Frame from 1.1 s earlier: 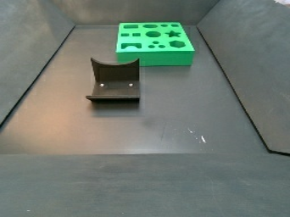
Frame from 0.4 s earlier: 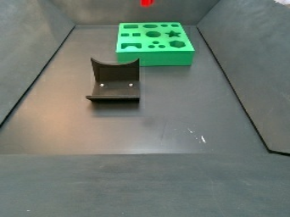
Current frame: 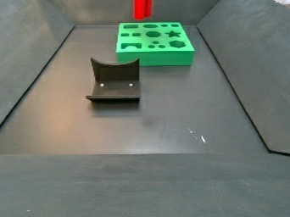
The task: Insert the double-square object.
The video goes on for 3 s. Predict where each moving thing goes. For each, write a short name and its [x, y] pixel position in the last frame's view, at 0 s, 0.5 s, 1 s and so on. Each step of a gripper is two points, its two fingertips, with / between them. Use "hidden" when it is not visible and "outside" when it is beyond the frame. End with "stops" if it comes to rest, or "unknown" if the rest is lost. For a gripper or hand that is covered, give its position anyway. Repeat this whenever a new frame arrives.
red double-square peg: [143, 5] [140, 7] [136, 10] [132, 13] [130, 16] stops
robot gripper: outside outside [132, 7]/[128, 4] [126, 11]/[124, 8] [123, 14]/[123, 11] [126, 15]/[125, 12] [124, 16]/[124, 13]

